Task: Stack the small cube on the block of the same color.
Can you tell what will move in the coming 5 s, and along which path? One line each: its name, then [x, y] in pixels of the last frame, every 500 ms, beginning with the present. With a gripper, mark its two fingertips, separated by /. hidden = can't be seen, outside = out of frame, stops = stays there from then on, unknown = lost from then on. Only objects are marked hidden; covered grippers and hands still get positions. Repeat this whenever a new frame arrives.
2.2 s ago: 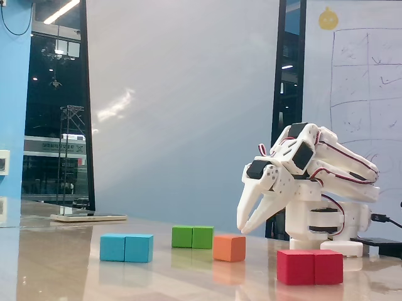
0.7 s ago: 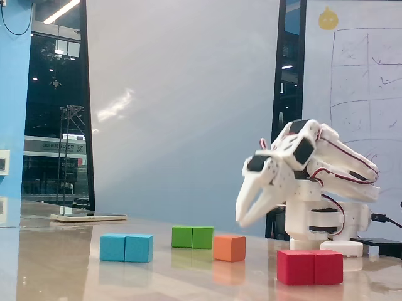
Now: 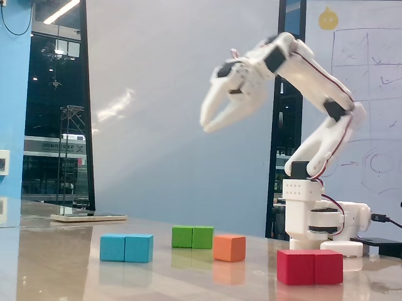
gripper: [201, 118]/[201, 118] [214, 167]/[214, 167] [219, 175]/[219, 175] [202, 175]/[202, 175] [226, 177]/[226, 177] [239, 177]/[239, 177] [210, 176]/[210, 176] [244, 177]/[244, 177] [210, 176]/[210, 176] [205, 176]/[205, 176] [212, 192]/[212, 192]

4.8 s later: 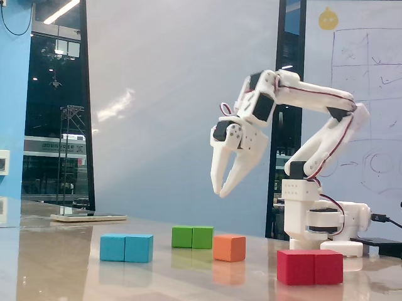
gripper: [213, 189]/[213, 189] [217, 195]/[217, 195] [232, 192]/[232, 192] [242, 199]/[242, 199] [244, 210]/[244, 210] [240, 212]/[240, 212] [233, 221]/[233, 221] [235, 222]/[235, 222] [242, 223]/[242, 223] [242, 223]/[242, 223] [238, 222]/[238, 222]

